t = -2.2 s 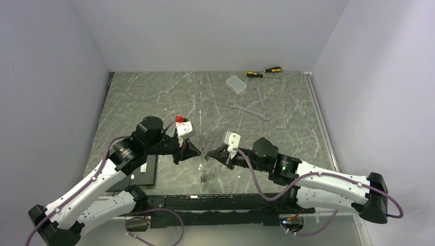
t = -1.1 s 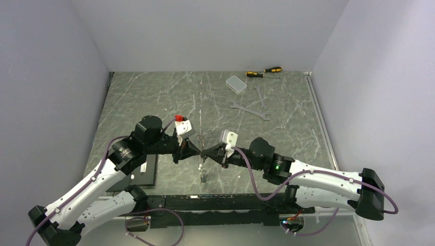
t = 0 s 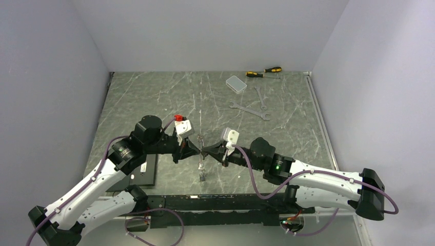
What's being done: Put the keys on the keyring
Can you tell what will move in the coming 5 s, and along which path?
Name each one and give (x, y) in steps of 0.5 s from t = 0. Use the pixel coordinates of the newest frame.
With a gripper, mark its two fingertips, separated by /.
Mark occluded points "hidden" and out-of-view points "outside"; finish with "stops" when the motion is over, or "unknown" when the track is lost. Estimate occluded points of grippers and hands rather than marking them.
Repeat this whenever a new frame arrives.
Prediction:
key with black tag: (203, 156) (203, 155) (202, 153) (215, 160) (243, 179) (246, 181) (247, 182) (246, 182) (246, 182) (245, 181) (242, 175)
robot's right gripper: (203, 148)/(203, 148) (203, 148)/(203, 148) (203, 147)/(203, 147) (203, 148)/(205, 144) (207, 145)/(211, 139) (230, 162)/(240, 159) (241, 172)/(250, 172) (244, 174)/(250, 174) (244, 174)/(247, 174) (245, 175)/(245, 175) (243, 170)/(243, 170)

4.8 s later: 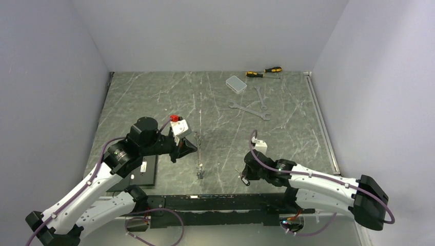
key with black tag: (244, 179) (237, 167) (229, 157) (219, 155) (209, 153) (204, 149) (202, 146) (202, 146) (203, 142) stops
robot's right gripper: (244, 172)/(244, 172) (240, 164)/(240, 164) (229, 151)/(229, 151) (218, 145)/(218, 145) (207, 148)/(207, 148) (204, 143)/(204, 143) (201, 141)/(201, 141) stops

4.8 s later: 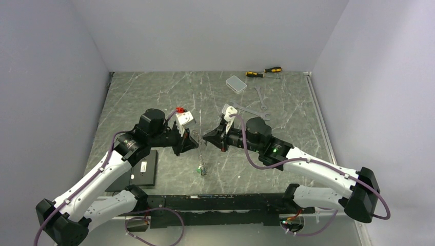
key with black tag: (205, 141) (203, 148) (203, 148) (203, 147) (203, 147) (203, 146) (203, 147) (202, 146) (202, 149) stops
robot's right gripper: (203, 136)/(203, 136) (201, 141)/(201, 141) (200, 141)/(200, 141) (201, 140)/(201, 140) (201, 139)/(201, 139) (201, 139)/(201, 138) (202, 139)/(202, 139) (202, 141)/(205, 137) (207, 149)/(211, 139) (205, 154)/(207, 142) (202, 149)/(203, 144)

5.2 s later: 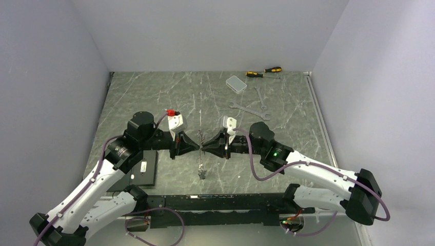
large wire keyring with keys: (201, 155) (201, 155) (201, 154) (202, 156) (208, 155) (205, 151) (207, 164) stops
key with black tag: (204, 152) (204, 152) (203, 153) (206, 155) (211, 154) (210, 153) (209, 158) stops
robot's left gripper: (199, 147)/(199, 147) (199, 147)/(199, 147) (199, 147)/(199, 147) (197, 143)/(199, 150) (199, 145)/(201, 158) (201, 147)/(202, 157) (201, 146)/(202, 154) (203, 149)/(203, 155) (205, 151)/(205, 156) stops
robot's right gripper: (202, 148)/(202, 146) (201, 149)/(201, 146) (200, 148)/(200, 148) (204, 149)/(204, 149) (210, 149)/(210, 149) (208, 148)/(208, 148) (208, 154)/(208, 154) (207, 155)/(207, 155) stops

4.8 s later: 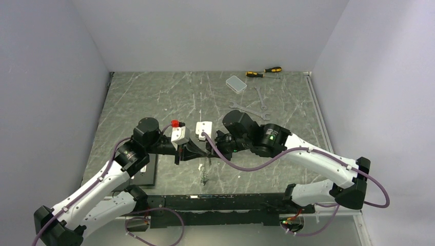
large wire keyring with keys: (205, 162) (205, 163) (204, 162) (204, 162) (204, 161) (203, 161) (202, 162) (200, 161) (198, 160) (199, 157) (198, 156)
key with black tag: (209, 160) (208, 160) (207, 160) (207, 159) (206, 159) (206, 159) (205, 160) (202, 159) (200, 158) (200, 155) (199, 153)
robot's left gripper: (206, 154)/(206, 154) (204, 153)/(204, 153) (204, 153)/(204, 153) (203, 153)/(203, 153) (203, 153)/(203, 153) (203, 153)/(203, 153) (201, 153)/(201, 153) (200, 152)/(200, 152) (199, 151)/(199, 151) (199, 148)/(199, 148) (198, 146)/(198, 146)

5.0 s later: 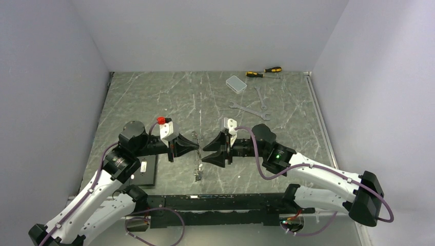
key with black tag: (199, 154) (198, 152) (198, 152) (198, 152) (198, 152) (199, 153) (199, 153) (198, 187) (206, 177) (204, 177) (207, 181)
robot's left gripper: (198, 146)/(198, 146) (198, 146)/(198, 146) (197, 145)/(197, 145) (197, 144)/(197, 144) (197, 144)/(197, 144) (197, 145)/(197, 145) (197, 145)/(197, 145) (197, 145)/(197, 146) (199, 145)/(199, 157) (202, 146)/(202, 154) (204, 147)/(204, 155)
robot's right gripper: (202, 159)/(203, 149) (198, 154)/(200, 146) (198, 152)/(198, 148) (197, 153)/(197, 148) (197, 153)/(198, 145) (197, 149)/(198, 146) (196, 150)/(197, 146) (197, 148)/(197, 148) (210, 150)/(210, 149) stops

